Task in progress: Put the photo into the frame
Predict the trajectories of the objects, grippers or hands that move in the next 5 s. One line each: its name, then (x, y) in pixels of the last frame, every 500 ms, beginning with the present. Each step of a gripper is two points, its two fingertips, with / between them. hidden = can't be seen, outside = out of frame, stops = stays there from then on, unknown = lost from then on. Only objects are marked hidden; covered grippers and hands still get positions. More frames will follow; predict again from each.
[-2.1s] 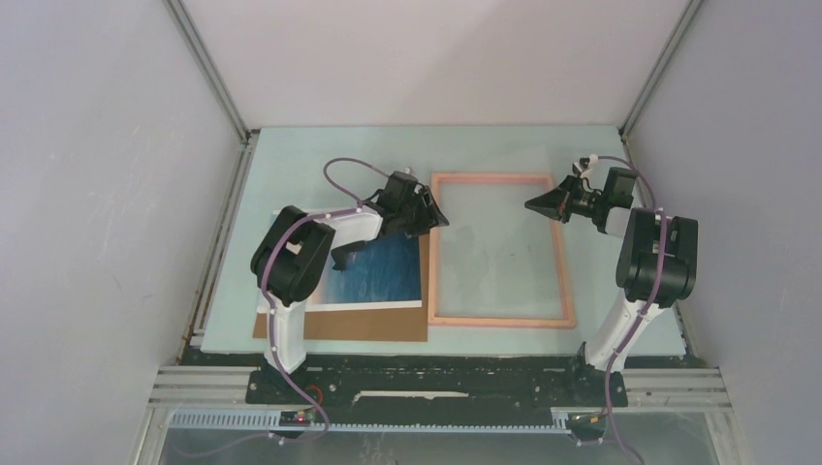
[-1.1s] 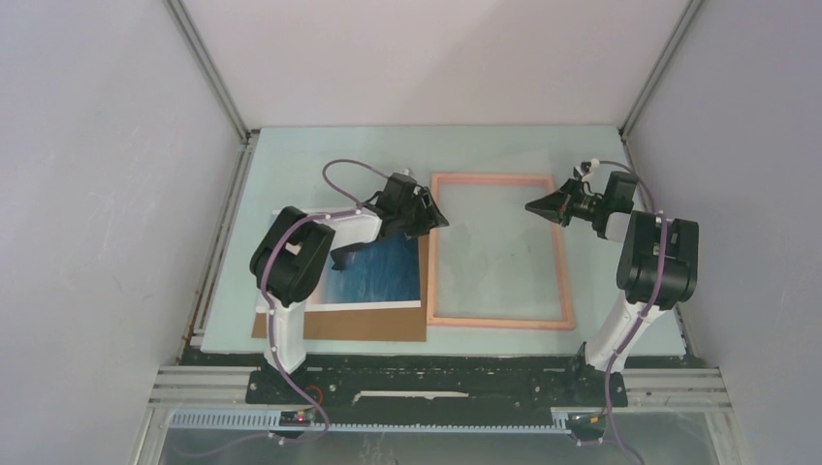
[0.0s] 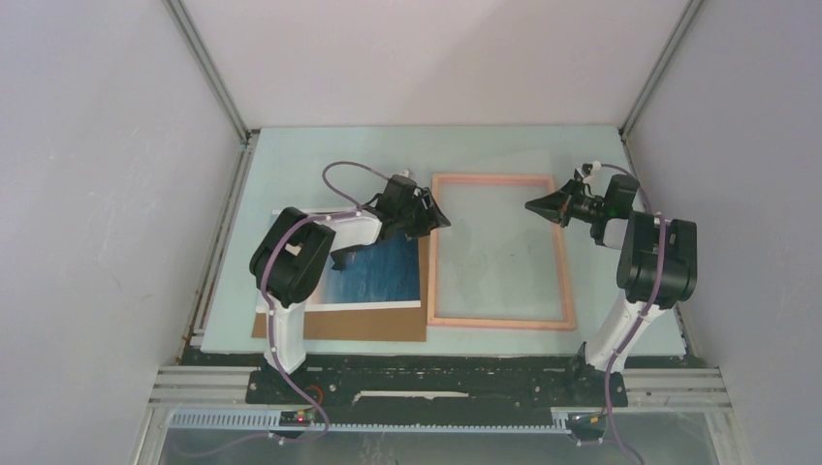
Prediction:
robot's left gripper: (433, 231)/(449, 223) (432, 232)/(449, 223) (432, 231)/(448, 223) (431, 231)/(449, 223) (429, 232)/(449, 223) (420, 235)/(446, 231) (425, 226)/(446, 225) (425, 240)/(436, 240) stops
robot's right gripper: (526, 204)/(526, 204) (527, 210)/(527, 210) (527, 210)/(527, 210) (525, 209)/(526, 215) (522, 209)/(526, 219) (520, 212)/(526, 224) (520, 213)/(526, 224) (521, 213)/(525, 223) (519, 213)/(524, 224) (519, 214)/(525, 225) (519, 212)/(530, 228)

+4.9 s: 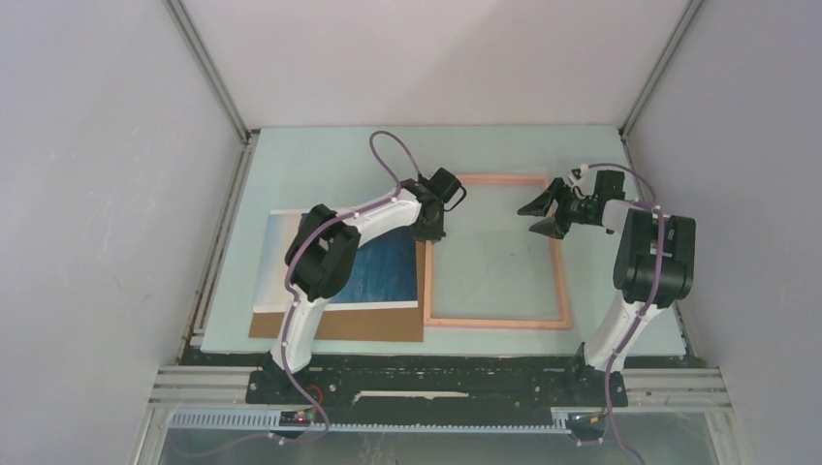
robot's left gripper: (428, 242)/(432, 242) (428, 242)/(432, 242) (428, 242)/(433, 242) (424, 233)/(450, 232) (411, 243)/(436, 238) (416, 255)/(439, 249) (419, 260)/(436, 254) (420, 259)/(436, 253) stops
robot's right gripper: (519, 212)/(529, 227) (529, 211)/(543, 228) (560, 193)/(583, 208) (536, 198)/(555, 213) (536, 144)/(548, 161) (527, 145)/(540, 158) (527, 159)/(538, 169) (525, 167)/(535, 176) (524, 172)/(534, 181) (519, 176)/(530, 186) (523, 180)/(543, 191)

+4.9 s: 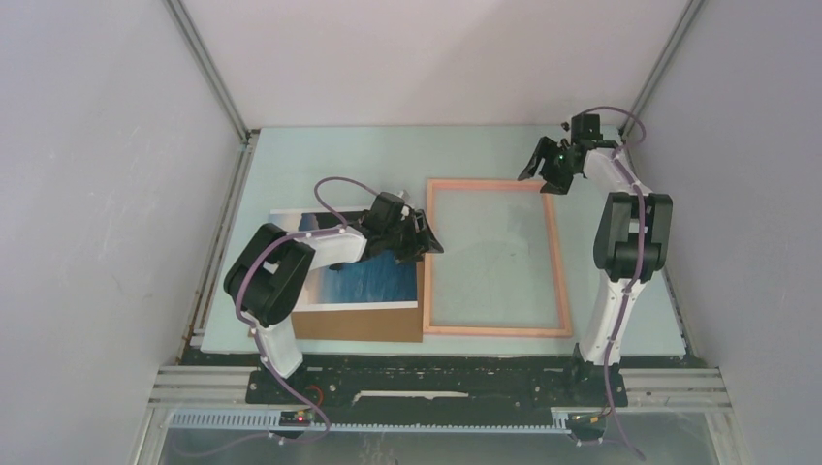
robot's right gripper: (522, 178)/(541, 190) (542, 209)/(563, 222) (543, 172)/(553, 179) (529, 180)/(538, 185) (532, 162)/(541, 168) (527, 176)/(536, 182) (525, 179)/(534, 185) (517, 190)/(527, 195) (529, 183)/(546, 194) (526, 164)/(545, 171) (504, 179)/(520, 183)

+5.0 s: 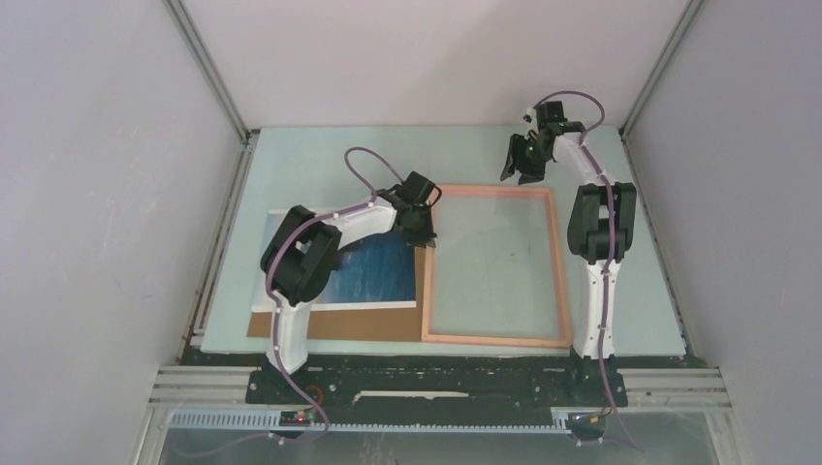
robot's left gripper: (430, 245)/(430, 245) (430, 245)/(430, 245) (430, 245)/(430, 245) (431, 245)/(431, 245) (431, 244)/(431, 244) (430, 238)/(430, 238) (427, 236)/(438, 234) (420, 217)/(442, 215) (425, 220)/(436, 218) stops
robot's right gripper: (504, 179)/(520, 183) (503, 181)/(518, 185) (500, 192)/(514, 196) (498, 187)/(513, 192) (461, 179)/(475, 184) (461, 175)/(474, 180) (464, 174)/(478, 180) (475, 174)/(488, 181) (464, 163)/(477, 169) (453, 165)/(466, 170) (443, 174)/(456, 178)

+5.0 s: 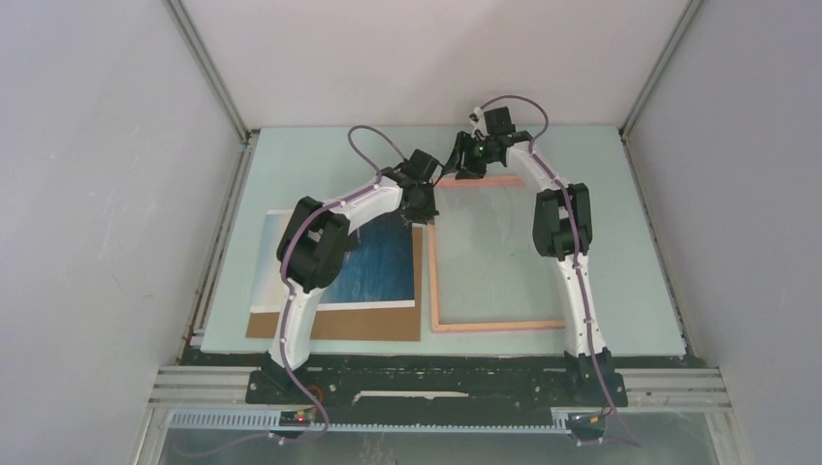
pink wooden picture frame: (496, 249) (496, 251) (497, 253) (498, 254) (498, 254) (498, 254) (492, 250) (498, 237) (505, 222) (509, 213) (511, 211)
clear glazing sheet: (496, 249) (496, 251) (497, 253) (498, 254) (498, 254) (498, 254) (492, 250) (498, 237) (505, 222) (509, 213) (511, 211)
robot's left gripper: (430, 221)/(430, 221) (430, 222)/(430, 222) (431, 221)/(431, 221) (430, 222)/(430, 222) (423, 205)/(440, 198) (412, 185)/(431, 182) (412, 195)/(430, 193) (396, 192)/(414, 186) (401, 200)/(419, 191) (406, 192)/(425, 183) (418, 188)/(439, 179)
robot's right gripper: (443, 174)/(455, 178) (444, 179)/(456, 183) (452, 179)/(466, 186) (525, 223)/(545, 237) (543, 281)/(564, 304) (545, 327)/(555, 349) (548, 325)/(550, 329) (576, 292)/(576, 292) (593, 242)/(593, 242) (599, 210)/(601, 211) (589, 202)/(619, 213)

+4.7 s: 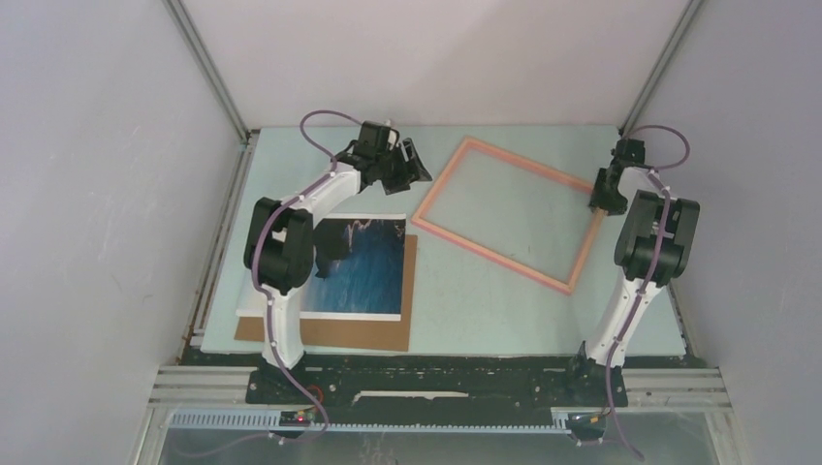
pink wooden picture frame: (511, 211) (511, 211) (534, 223) (541, 227) (540, 227) (536, 225) (535, 226) (533, 228) (529, 231) (520, 244) (520, 244)
clear glazing sheet: (511, 211) (511, 211) (534, 223) (541, 227) (540, 227) (536, 225) (535, 226) (533, 228) (529, 231) (520, 244) (520, 244)
robot's left gripper: (411, 187)/(430, 178) (423, 196)/(443, 187) (445, 229)/(462, 220) (442, 235)/(459, 225) (450, 231)/(469, 221) (448, 256)/(462, 249) (445, 252)/(462, 243) (447, 242)/(466, 233) (444, 265)/(464, 257) (429, 273)/(453, 266) (428, 260)/(440, 256)
robot's right gripper: (595, 211)/(611, 215) (586, 183)/(612, 201) (591, 210)/(608, 234) (622, 206)/(645, 227) (618, 208)/(634, 224) (597, 199)/(610, 214) (602, 199)/(621, 219) (616, 183)/(634, 199) (587, 193)/(604, 207) (596, 206)/(623, 222) (528, 171)/(554, 185)

